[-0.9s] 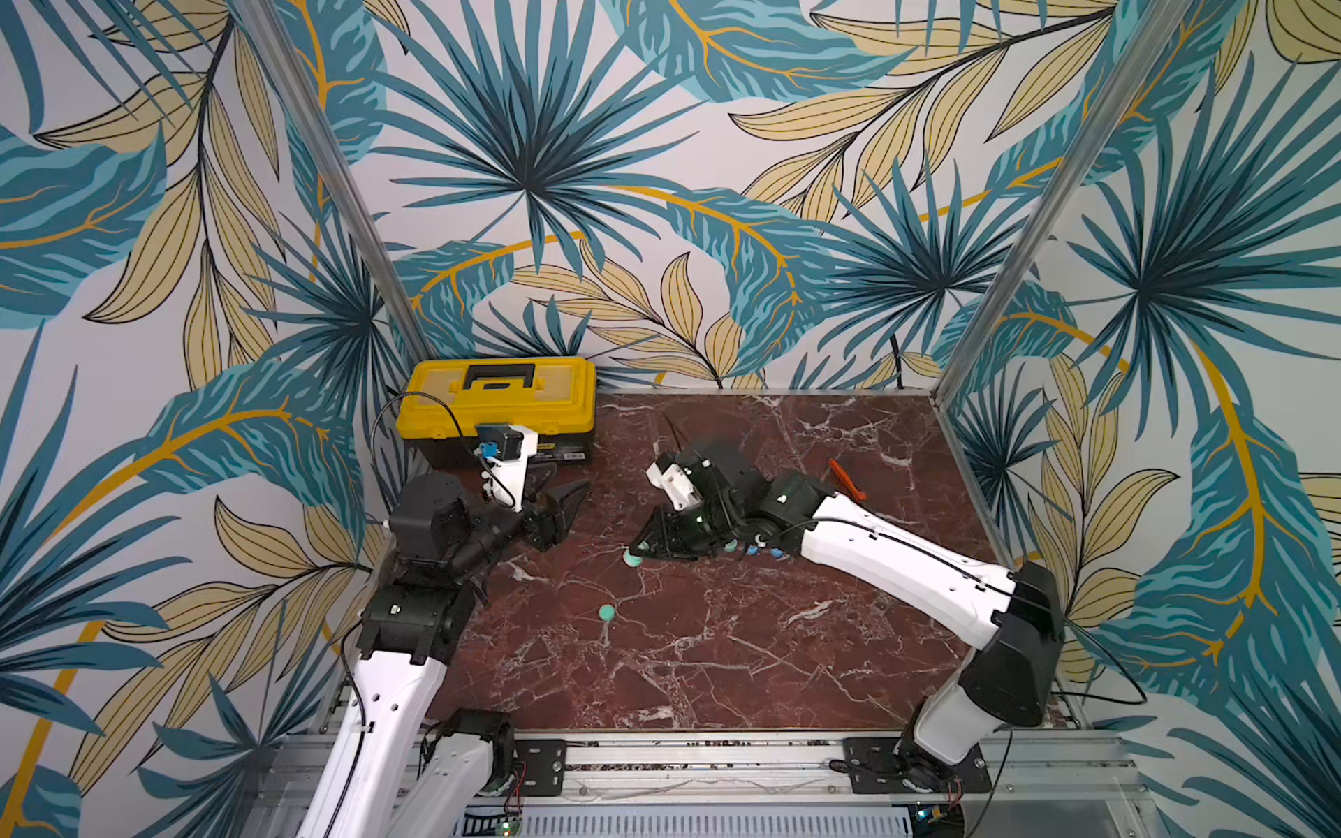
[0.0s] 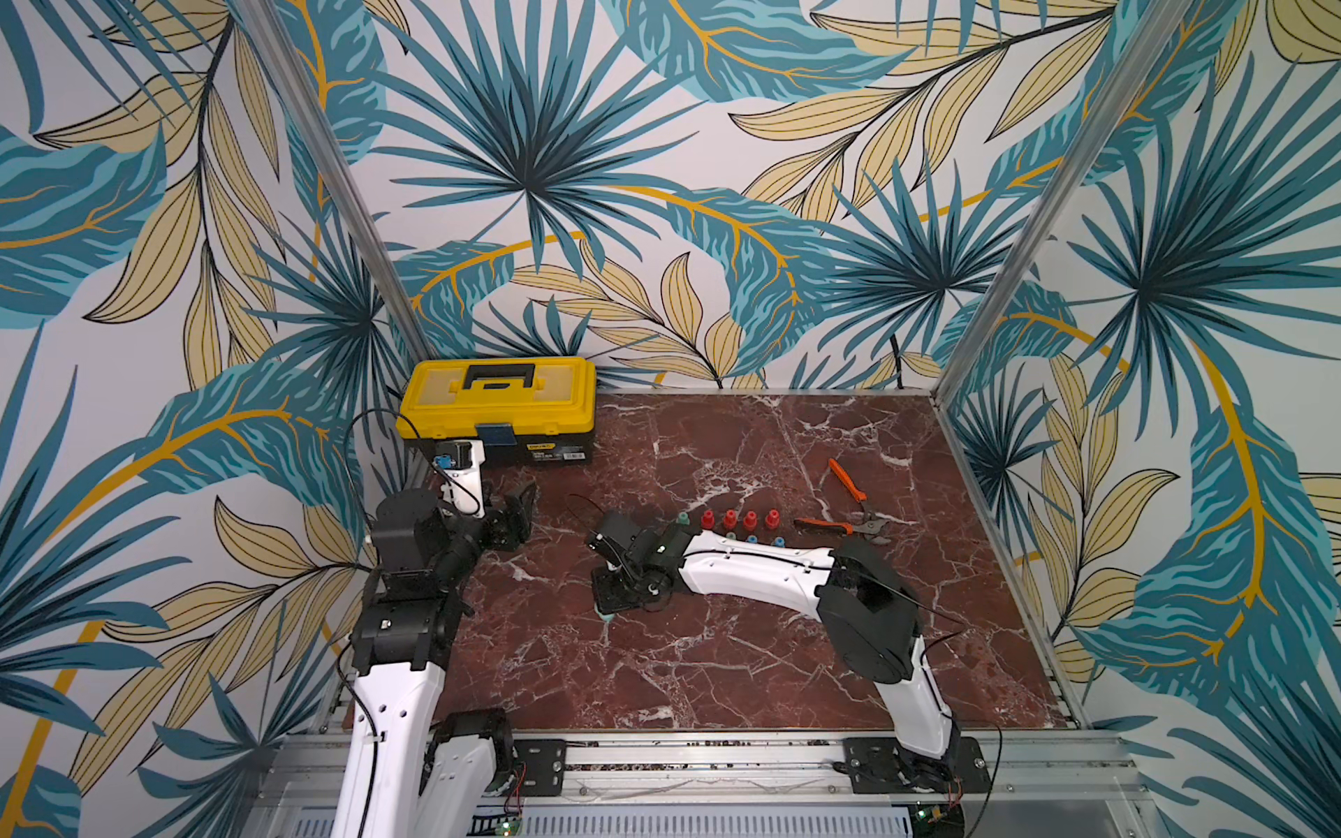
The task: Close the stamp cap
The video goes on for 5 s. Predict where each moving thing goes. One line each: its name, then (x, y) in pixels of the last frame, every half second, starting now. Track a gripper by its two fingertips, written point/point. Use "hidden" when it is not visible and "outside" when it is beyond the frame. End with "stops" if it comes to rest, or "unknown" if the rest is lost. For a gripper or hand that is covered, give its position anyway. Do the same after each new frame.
round green stamp cap: (606, 612) hidden hidden hidden hidden hidden hidden hidden (708, 549) stops
robot's left gripper: (493, 482)/(533, 484) (493, 482)/(533, 484) (493, 482)/(533, 484) (494, 482)/(533, 484) (494, 482)/(534, 484) (498, 487)/(538, 490) (503, 495)/(541, 497) (503, 495)/(541, 497) (502, 496)/(545, 494) (500, 501)/(555, 492) (483, 515)/(537, 507)
robot's right gripper: (598, 603)/(606, 601) (598, 604)/(606, 603) (602, 603)/(610, 601) (622, 597)/(629, 594) (634, 595)/(641, 591) (685, 566)/(692, 563) (703, 540)/(710, 538) (696, 539)/(712, 535) (700, 506)/(729, 500) (785, 500)/(838, 495) (860, 523)/(914, 532)

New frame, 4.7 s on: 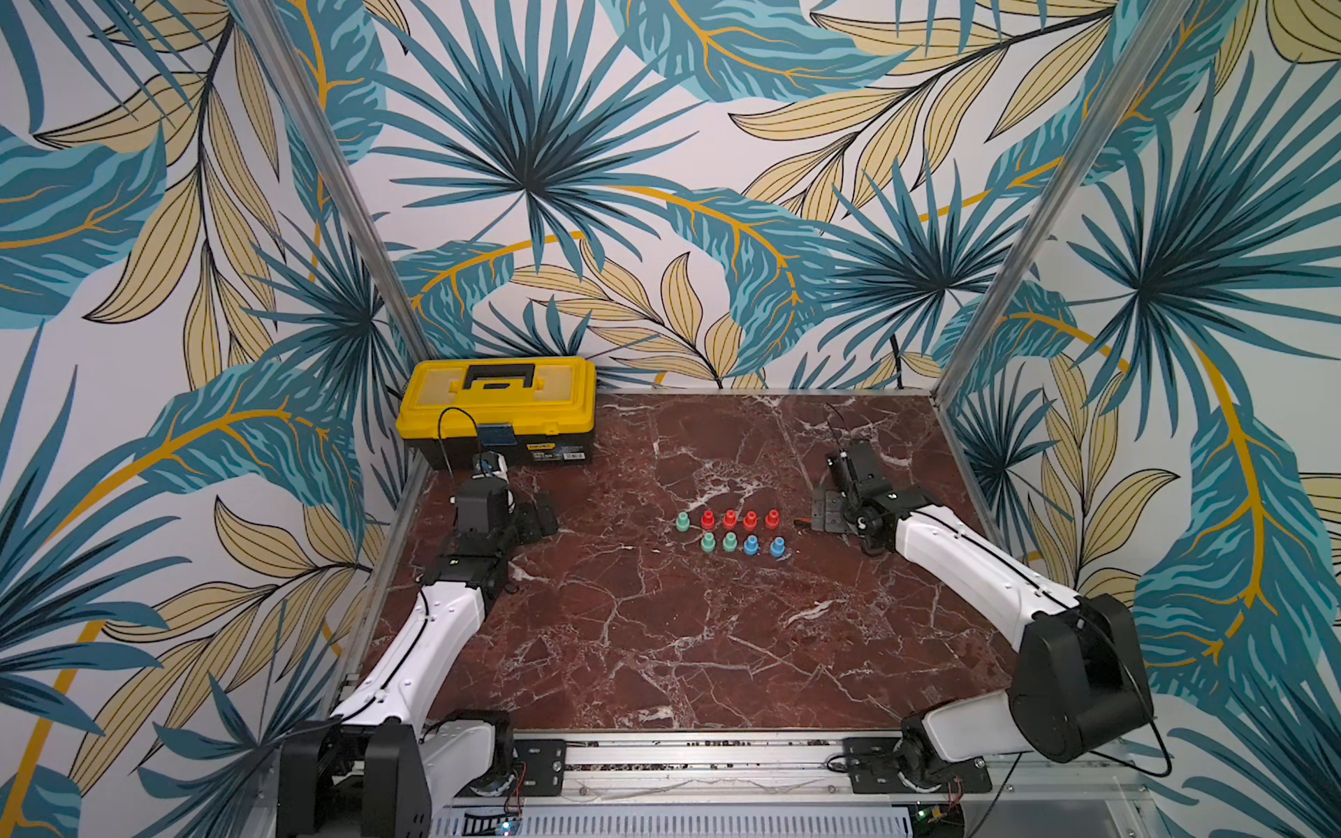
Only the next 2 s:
robot's right gripper: (823, 510)/(877, 511) (859, 528)/(913, 535) (846, 507)/(896, 512) stops

